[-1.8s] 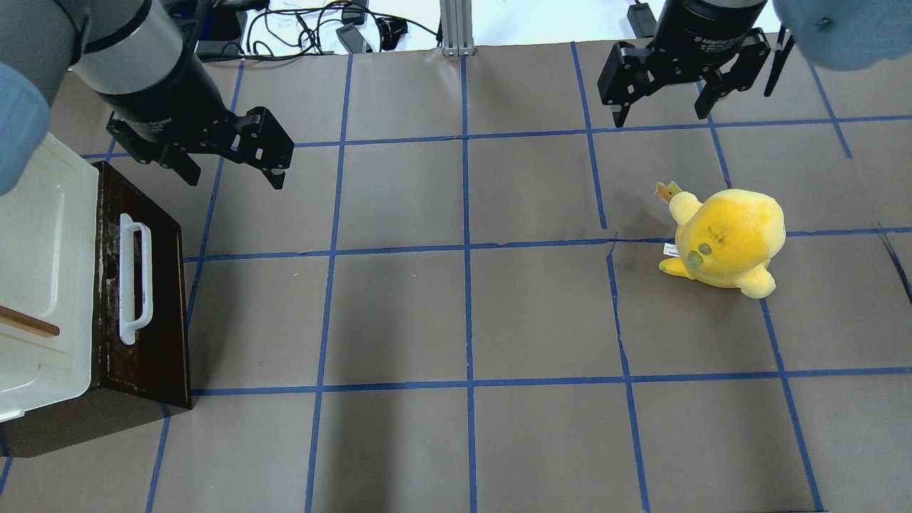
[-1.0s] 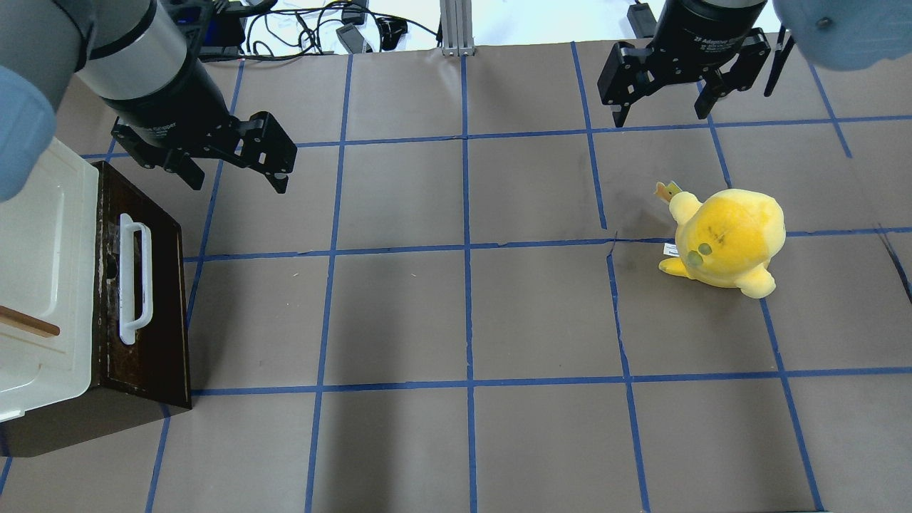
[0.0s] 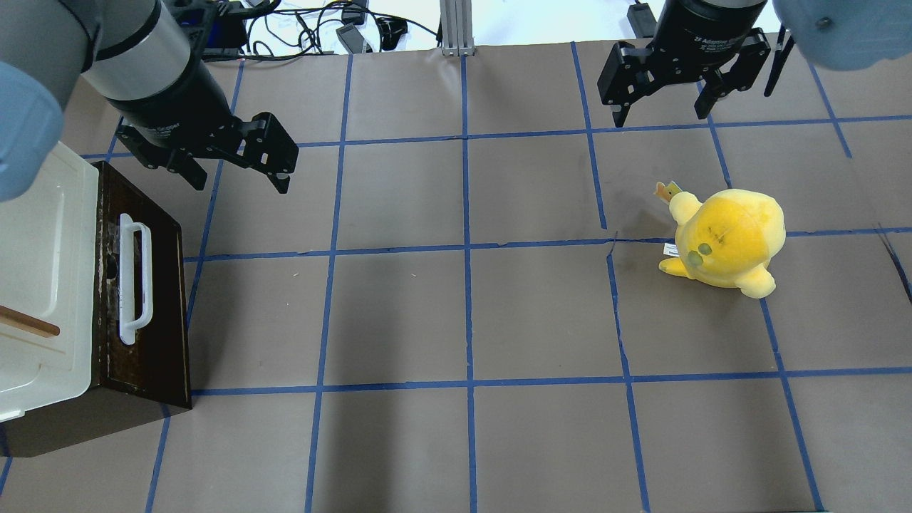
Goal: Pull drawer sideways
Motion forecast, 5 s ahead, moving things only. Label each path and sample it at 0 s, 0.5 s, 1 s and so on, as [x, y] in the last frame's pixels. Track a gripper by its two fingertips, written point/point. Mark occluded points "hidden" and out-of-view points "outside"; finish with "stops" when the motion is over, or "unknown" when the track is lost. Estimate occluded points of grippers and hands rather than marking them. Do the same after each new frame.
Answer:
robot's left gripper: [208, 184]/[283, 186] [212, 189]/[285, 190] [219, 198]/[289, 200] [205, 211]/[273, 212] [174, 238]/[241, 239] [156, 245]/[219, 248] [141, 254]/[202, 258] [131, 258]/[189, 262] [137, 264]/[179, 267] [127, 269]/[168, 271] [129, 268]/[172, 269]

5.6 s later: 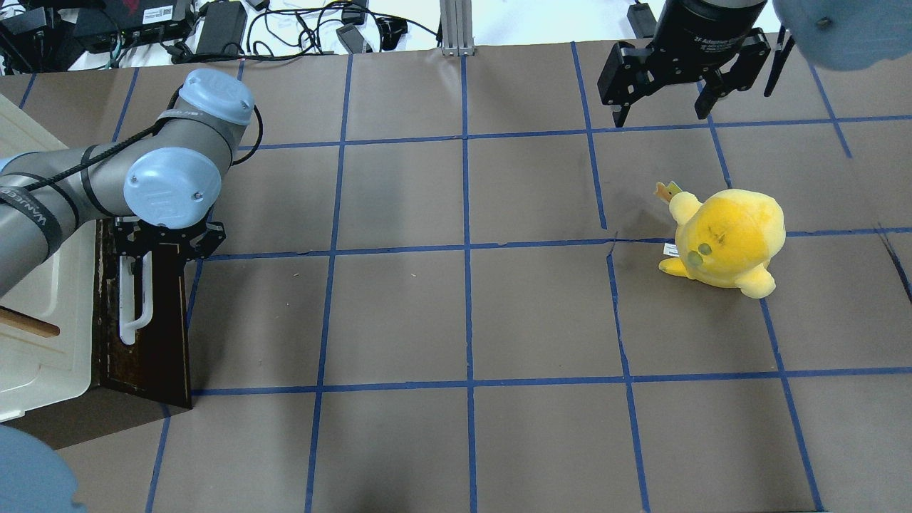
wooden drawer with white handle: [66, 296] [66, 296] [67, 296] [68, 296] [69, 296] [72, 296] [77, 295] [90, 292] [103, 289] [118, 285] [135, 281]
robot's left gripper: [136, 269]/[177, 270] [139, 273]/[168, 274] [143, 275]/[160, 276] [143, 275]/[154, 275] [144, 276]/[155, 277] [148, 274]/[159, 275] [156, 272]/[167, 273] [166, 266]/[177, 267] [180, 262]/[190, 263] [192, 259]/[203, 259] [211, 251]/[221, 252]

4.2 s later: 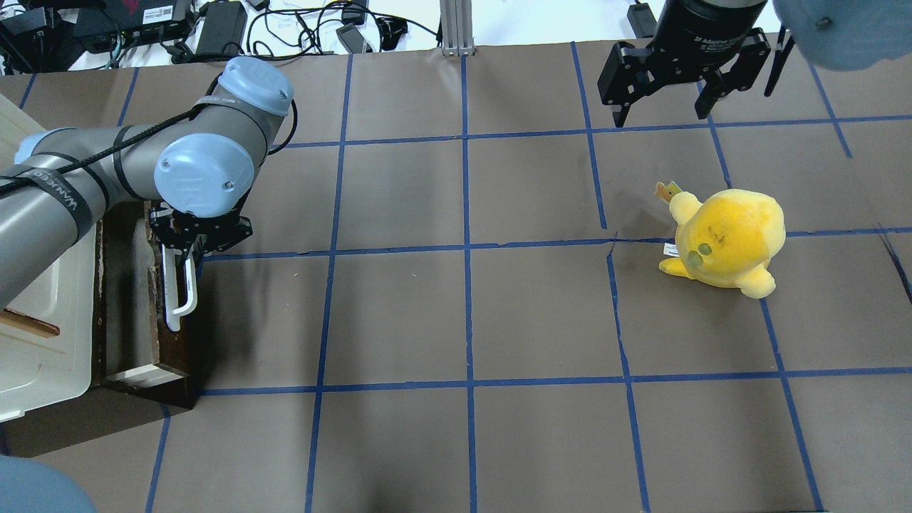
wooden drawer with white handle: [107, 288] [124, 284] [141, 280] [153, 277] [164, 275] [174, 274] stops
robot's left gripper: [182, 262]/[193, 262] [199, 256]/[209, 256] [217, 250]/[228, 251] [230, 247]/[241, 247] [245, 245]/[255, 245] [253, 242]/[265, 242] [239, 232]/[291, 232] [234, 208]/[301, 204] [251, 178]/[322, 165] [211, 153]/[287, 148] [184, 152]/[258, 153]

